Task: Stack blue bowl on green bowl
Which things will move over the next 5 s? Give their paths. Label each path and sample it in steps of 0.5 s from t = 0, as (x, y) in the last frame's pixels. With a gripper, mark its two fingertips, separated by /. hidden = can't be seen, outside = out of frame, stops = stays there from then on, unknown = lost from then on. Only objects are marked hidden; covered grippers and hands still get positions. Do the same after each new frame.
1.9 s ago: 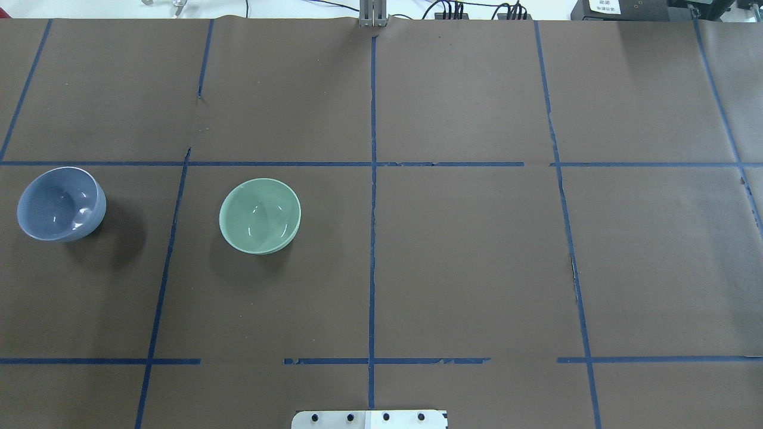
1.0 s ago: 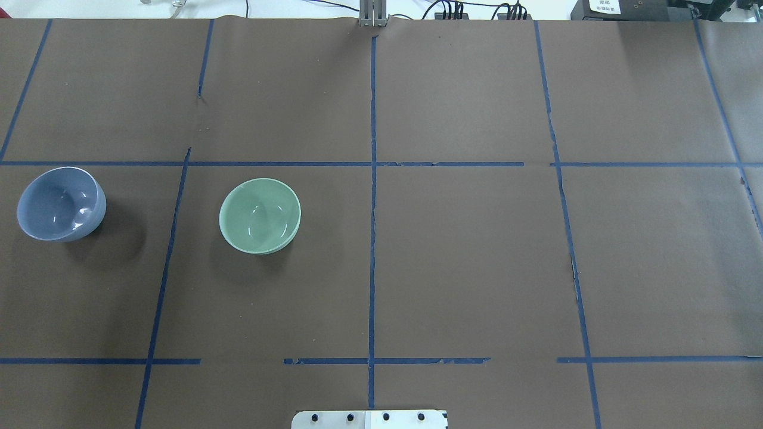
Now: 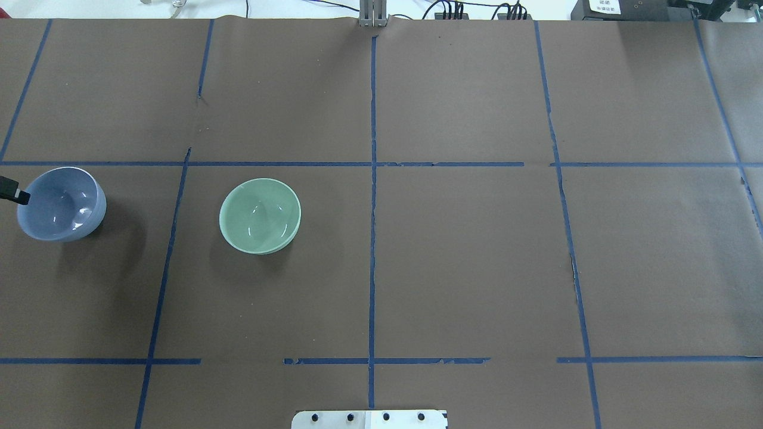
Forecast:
blue bowl: (62, 205) (62, 205) (63, 205) (62, 206) (47, 207) (26, 180) (29, 169) (148, 194) (220, 205) (256, 212) (256, 212)
black robot gripper: (27, 199)/(0, 205) (41, 209)/(6, 214) (49, 217)/(21, 218) (39, 215)/(29, 218) (27, 210)/(18, 212) outside outside (142, 213)/(131, 216) (191, 220)/(181, 222) (228, 226)/(220, 228) (228, 226)/(219, 229)

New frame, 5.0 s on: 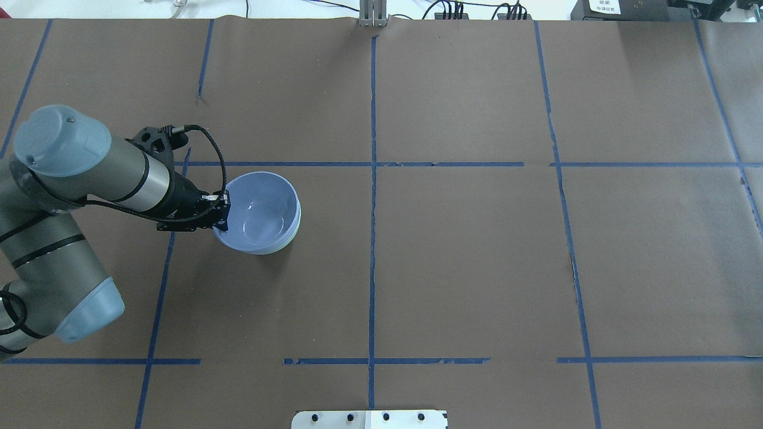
black robot gripper: (228, 226)/(219, 229) (225, 222)/(216, 224) (225, 215)/(210, 219) (234, 209)/(198, 219) (218, 183)/(172, 192) (142, 131)/(98, 129) outside outside outside outside outside

